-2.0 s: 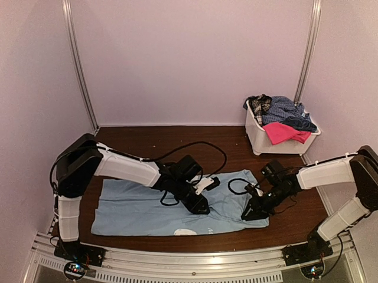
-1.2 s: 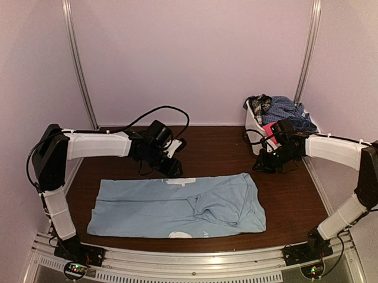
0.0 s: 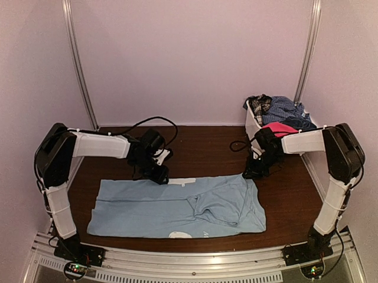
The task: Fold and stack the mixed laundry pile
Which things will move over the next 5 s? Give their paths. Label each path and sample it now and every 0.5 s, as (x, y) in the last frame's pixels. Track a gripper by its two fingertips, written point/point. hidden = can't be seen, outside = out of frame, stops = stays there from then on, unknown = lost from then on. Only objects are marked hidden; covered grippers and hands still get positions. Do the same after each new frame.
light blue printed T-shirt: (177, 208) (177, 208) (174, 206) (171, 203) (172, 202) (166, 182) (164, 176) (166, 178) (174, 185) (184, 193) (192, 186)
robot's left gripper: (159, 179)/(168, 182) (154, 182)/(162, 185) (147, 180)/(154, 183) (143, 176)/(152, 179) (125, 162)/(135, 162) (120, 170)/(130, 171) (122, 176)/(129, 176) (126, 193)/(131, 195) (155, 219)/(163, 223) (136, 177)/(158, 179) (131, 175)/(152, 175)
robot's right gripper: (243, 176)/(246, 177) (237, 176)/(241, 178) (252, 175)/(254, 175) (231, 167)/(235, 167) (215, 206)/(219, 205) (205, 152)/(211, 152) (210, 154)/(215, 154) (205, 159)/(210, 160) (214, 165)/(219, 165) (206, 176)/(210, 176) (212, 156)/(217, 156)

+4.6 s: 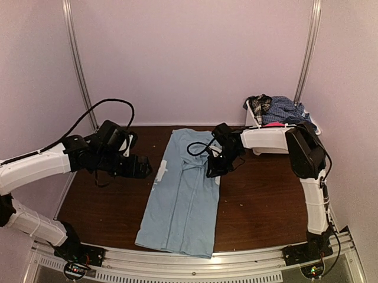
light blue printed T-shirt: (184, 193) (194, 184) (200, 177) (200, 177) (198, 179) (196, 181) (196, 181) (196, 176) (196, 169) (195, 161) (194, 157)
robot's left gripper: (130, 170)/(152, 171) (138, 180)/(157, 181) (161, 220)/(173, 221) (176, 226)/(183, 225) (171, 228)/(172, 228) (157, 232)/(165, 231) (172, 233)/(175, 232) (178, 234)/(179, 234) (175, 192)/(176, 192) (172, 155)/(173, 155) (172, 151)/(173, 151)
robot's right gripper: (208, 176)/(212, 176) (214, 154)/(220, 155) (238, 185)/(244, 186) (243, 214)/(248, 215) (235, 229)/(236, 229) (236, 224)/(242, 226) (233, 229)/(234, 230) (231, 226)/(232, 226) (219, 186)/(219, 186) (215, 151)/(216, 151) (217, 148)/(217, 148)

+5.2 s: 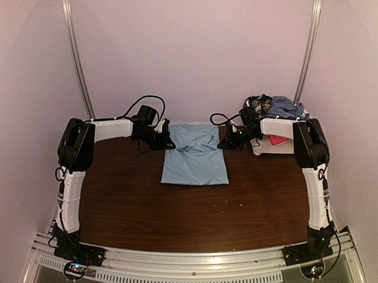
light blue printed T-shirt: (194, 156) (194, 155) (194, 155) (194, 156) (194, 156) (194, 156) (195, 158) (199, 180) (202, 184) (201, 182) (197, 196)
robot's left gripper: (174, 148)/(175, 147) (165, 150)/(172, 148) (161, 153)/(170, 150) (177, 185)/(184, 181) (162, 187)/(169, 183) (159, 184)/(165, 182) (164, 186)/(164, 186) (167, 219)/(168, 219) (169, 202)/(169, 202) (173, 169)/(173, 169) (167, 188)/(167, 188)
robot's right gripper: (218, 147)/(219, 147) (216, 146)/(220, 149) (217, 146)/(223, 150) (209, 181)/(213, 185) (226, 180)/(230, 185) (225, 180)/(230, 184) (226, 185)/(226, 185) (241, 211)/(242, 211) (241, 191)/(242, 191) (226, 166)/(226, 166) (226, 188)/(226, 188)

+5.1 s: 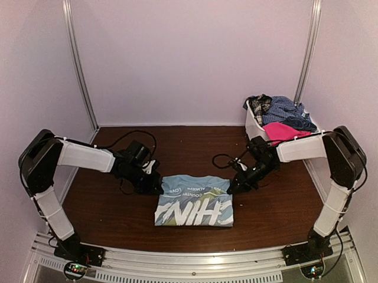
light blue printed T-shirt: (195, 201) (197, 190) (199, 181) (205, 179) (211, 178) (207, 184) (199, 197) (192, 211) (190, 215) stops
robot's left gripper: (162, 192)/(163, 192) (162, 169)/(162, 169) (167, 164)/(167, 164) (178, 162)/(178, 162) (186, 161)/(186, 161) (185, 172)/(185, 172) (160, 199)/(160, 199) (149, 173)/(164, 174) (187, 179)/(189, 191) (196, 188)/(196, 198) (195, 192)/(195, 199)
robot's right gripper: (228, 192)/(228, 192) (229, 169)/(230, 169) (226, 167)/(226, 167) (233, 160)/(233, 160) (242, 172)/(242, 172) (238, 172)/(238, 172) (225, 204)/(225, 204) (237, 191)/(242, 193) (219, 168)/(223, 170) (206, 172)/(208, 175) (199, 178)/(200, 179)

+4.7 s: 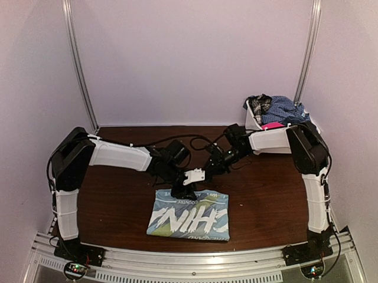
light blue printed T-shirt: (190, 215) (190, 215) (190, 215) (190, 212) (191, 210) (191, 209) (191, 209) (192, 209) (192, 208) (192, 208) (192, 205)
robot's left gripper: (196, 191)/(195, 199) (195, 192)/(195, 200) (194, 198)/(194, 198) (196, 190)/(196, 190) (198, 182)/(198, 182) (194, 175)/(196, 183) (160, 170)/(166, 174) (161, 178)/(167, 180) (162, 180)/(166, 182) (163, 180)/(163, 180) (163, 182)/(166, 183)
robot's right gripper: (201, 173)/(203, 174) (199, 180)/(200, 181) (196, 184)/(197, 184) (196, 194)/(196, 194) (196, 194)/(196, 195) (205, 177)/(208, 180) (227, 179)/(231, 182) (226, 187)/(231, 189) (224, 189)/(225, 190) (227, 183)/(227, 183) (231, 187)/(231, 187)

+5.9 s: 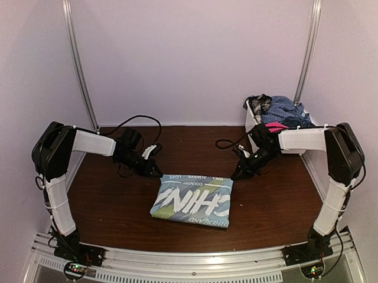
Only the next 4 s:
robot's left gripper: (161, 176)/(162, 176) (154, 171)/(162, 172) (127, 107)/(144, 106) (165, 177)/(181, 178) (192, 201)/(206, 196) (181, 210)/(190, 203) (169, 190)/(181, 183) (174, 181)/(187, 173) (157, 167)/(171, 164)
robot's right gripper: (232, 179)/(232, 179) (224, 170)/(232, 172) (238, 103)/(256, 108) (219, 164)/(229, 174) (199, 186)/(206, 202) (209, 199)/(212, 214) (208, 174)/(214, 187) (196, 169)/(205, 182) (214, 157)/(222, 170)

